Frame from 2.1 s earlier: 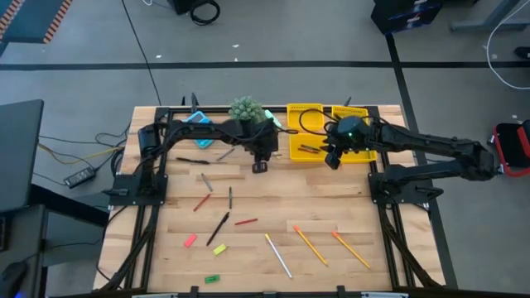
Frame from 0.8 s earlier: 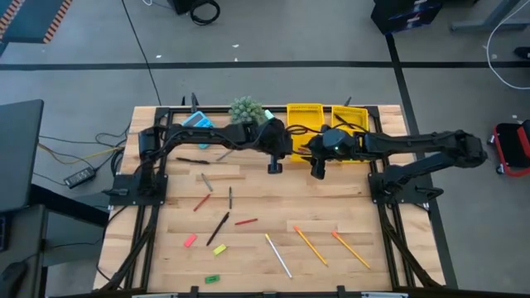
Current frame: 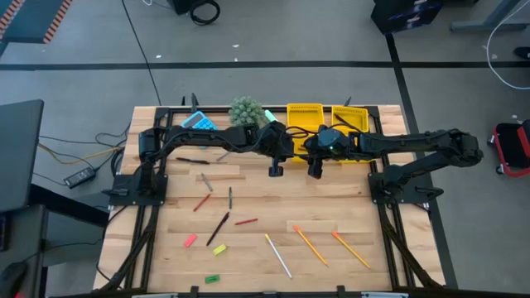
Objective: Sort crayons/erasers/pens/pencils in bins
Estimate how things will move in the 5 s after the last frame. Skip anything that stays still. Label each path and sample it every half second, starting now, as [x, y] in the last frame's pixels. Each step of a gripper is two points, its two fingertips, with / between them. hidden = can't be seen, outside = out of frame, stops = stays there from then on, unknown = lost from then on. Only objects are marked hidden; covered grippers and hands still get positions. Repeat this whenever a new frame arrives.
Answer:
robot's left gripper: [292, 154]/[292, 156] [292, 154]/[292, 156] [292, 154]/[292, 156] [291, 149]/[291, 153] [283, 139]/[283, 146] [276, 141]/[277, 147] [275, 147]/[276, 152] [277, 156]/[278, 160] [278, 160]/[278, 164] [272, 160]/[272, 163] [267, 153]/[267, 154]
robot's right gripper: [300, 157]/[303, 147] [300, 157]/[301, 152] [300, 157]/[300, 155] [301, 154]/[301, 152] [309, 150]/[309, 148] [311, 146]/[311, 145] [310, 151]/[310, 150] [309, 154]/[309, 152] [309, 152]/[310, 149] [312, 146]/[314, 142] [309, 154]/[310, 151]

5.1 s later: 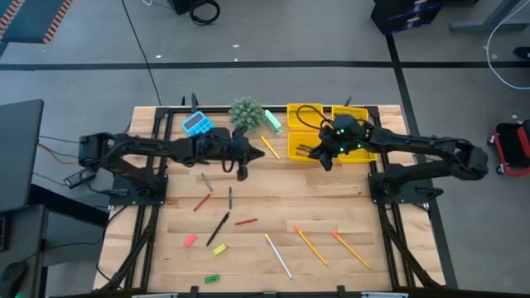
robot's left gripper: [263, 154]/[263, 155] [255, 147]/[255, 148] [252, 145]/[253, 146] [260, 136]/[260, 137] [258, 137]/[258, 137] [247, 132]/[247, 132] [244, 134]/[244, 135] [244, 137]/[244, 138] stops
robot's right gripper: [308, 157]/[309, 153] [305, 149]/[307, 145] [302, 147]/[303, 143] [283, 154]/[284, 149] [274, 143]/[276, 139] [271, 144]/[274, 141] [265, 146]/[268, 143] [261, 141]/[264, 138] [264, 146]/[267, 142] [265, 147]/[268, 144] [267, 149]/[270, 146]

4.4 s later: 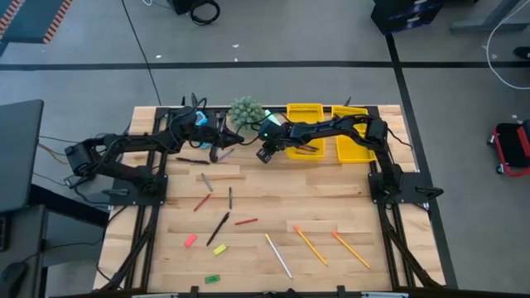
robot's right gripper: [266, 147]/[268, 144] [266, 147]/[269, 144] [266, 158]/[269, 155] [271, 137]/[274, 134] [270, 141]/[273, 138] [270, 145]/[272, 141] [269, 147]/[272, 143] [268, 148]/[270, 145] [266, 153]/[266, 151] [261, 153]/[262, 152] [277, 152]/[278, 150]

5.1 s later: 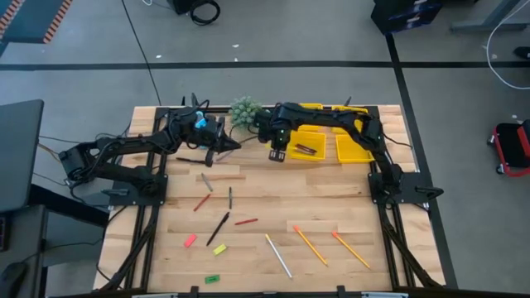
robot's right gripper: [278, 149]/[278, 147] [294, 132]/[295, 130] [332, 118]/[334, 117] [345, 115]/[346, 113] [346, 118]/[347, 117] [347, 120]/[348, 118] [347, 120]/[348, 117] [345, 120]/[348, 116] [324, 129]/[326, 125] [303, 155]/[304, 150] [301, 159]/[302, 151]

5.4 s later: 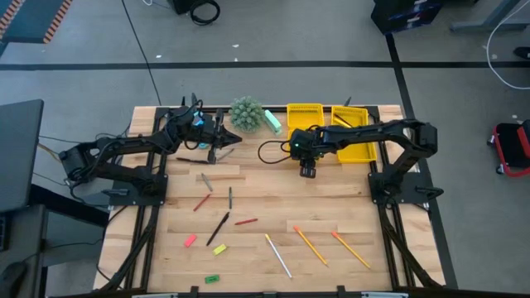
black pen: [193, 161] [193, 161] [193, 161] [193, 161] [193, 161] [193, 161] [193, 161] [193, 161] [193, 161] [193, 161] [206, 153]
robot's left gripper: [242, 139]/[242, 140] [242, 141]/[242, 142] [242, 141]/[242, 142] [242, 142]/[242, 142] [239, 139]/[239, 142] [222, 150]/[223, 155] [195, 164]/[196, 169] [192, 158]/[192, 165] [192, 158]/[192, 164] [192, 161]/[192, 162] [197, 153]/[197, 155]
robot's right gripper: [302, 162]/[303, 154] [304, 167]/[304, 160] [309, 167]/[309, 159] [306, 163]/[306, 156] [296, 168]/[298, 160] [275, 167]/[277, 159] [276, 172]/[276, 163] [277, 172]/[277, 163] [277, 172]/[277, 163] [278, 170]/[278, 161] [279, 158]/[279, 150]

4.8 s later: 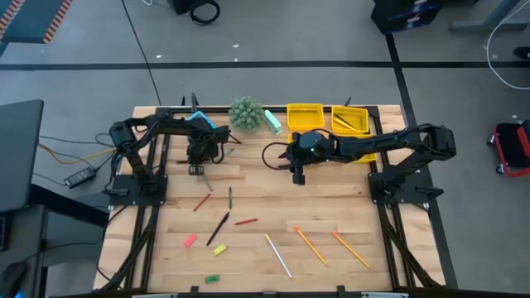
black pen: [193, 161] [226, 142] [266, 129] [270, 132] [275, 136] [274, 136] [274, 136] [273, 136] hidden hidden hidden
robot's left gripper: [193, 161]/[193, 162] [227, 142]/[227, 143] [267, 131]/[267, 133] [275, 136]/[275, 138] [276, 138]/[275, 140] [276, 138]/[275, 140] [275, 140]/[274, 142] [275, 140]/[274, 142] [267, 135]/[267, 138] [259, 133]/[258, 135] [258, 137]/[258, 138]
robot's right gripper: [278, 166]/[278, 158] [279, 148]/[280, 140] [283, 136]/[285, 127] [275, 136]/[276, 127] [272, 137]/[274, 129] [272, 137]/[273, 130] [269, 141]/[270, 135] [271, 136]/[271, 134] [276, 137]/[276, 135] [306, 122]/[307, 120] [338, 109]/[340, 108]

